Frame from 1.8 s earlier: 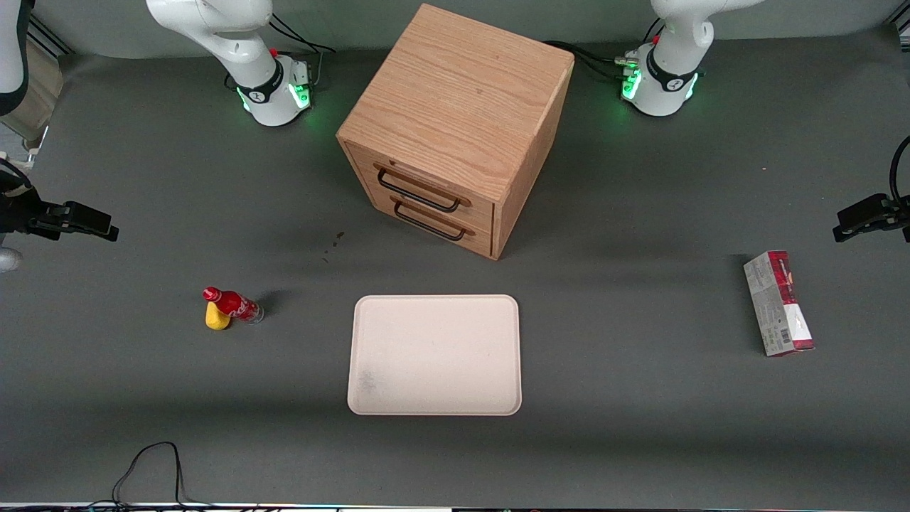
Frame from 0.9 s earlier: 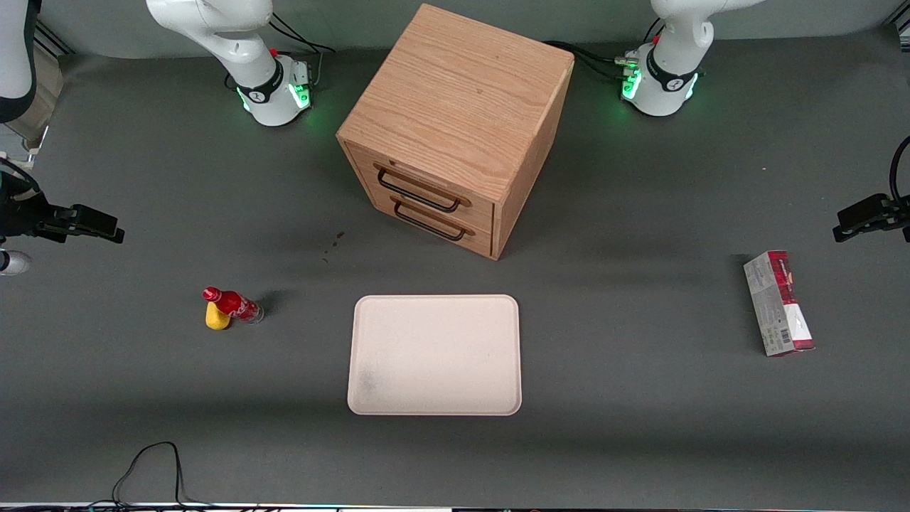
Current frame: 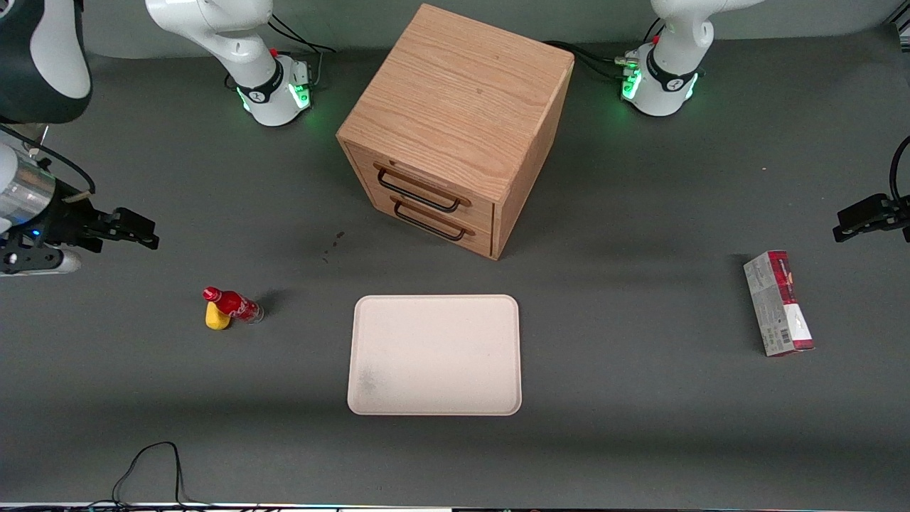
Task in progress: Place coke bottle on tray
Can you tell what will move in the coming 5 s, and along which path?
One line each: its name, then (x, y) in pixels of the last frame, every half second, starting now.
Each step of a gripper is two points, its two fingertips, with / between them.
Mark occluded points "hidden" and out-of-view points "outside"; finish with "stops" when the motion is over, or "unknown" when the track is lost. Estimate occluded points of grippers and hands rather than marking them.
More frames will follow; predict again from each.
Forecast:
red coke bottle: (236, 306) (236, 306) (236, 306) (236, 306) (236, 306) (236, 306) (239, 304) (222, 303) (166, 273) (138, 249) (208, 289)
gripper: (106, 249)/(157, 246) (149, 272)/(194, 270) (176, 291)/(217, 289) (190, 295)/(230, 293) (202, 300)/(242, 297) (203, 301)/(238, 299) (215, 301)/(229, 301) (195, 301)/(209, 300) (128, 271)/(145, 269) (93, 243)/(112, 240) (171, 286)/(191, 280)

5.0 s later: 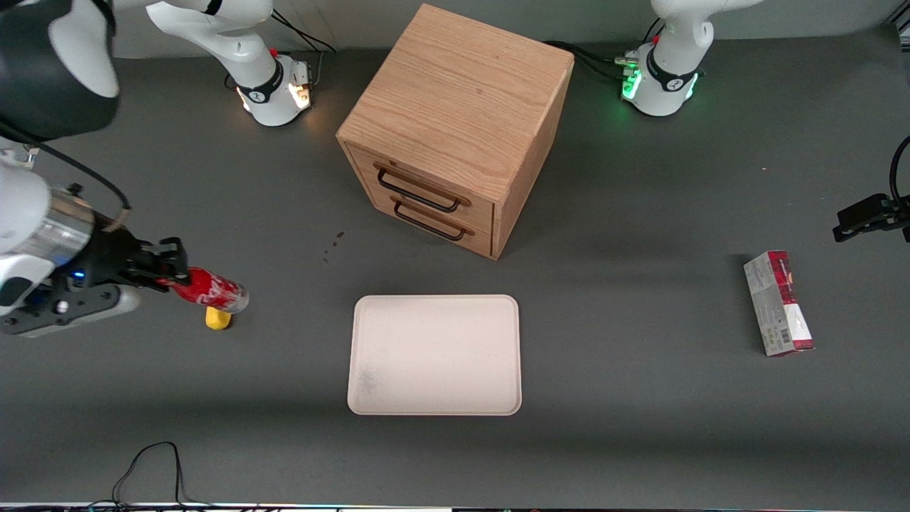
red coke bottle: (208, 289) (261, 314) (314, 340) (349, 362) (360, 371) stops
gripper: (170, 285)/(190, 280) (280, 292)/(300, 288) (302, 326)/(320, 322) (329, 361)/(345, 358) (342, 371)/(358, 368) (345, 373)/(361, 370) (313, 366)/(360, 357) (231, 312)/(286, 306) (126, 273)/(185, 272) (69, 247)/(126, 248) (52, 237)/(109, 238)

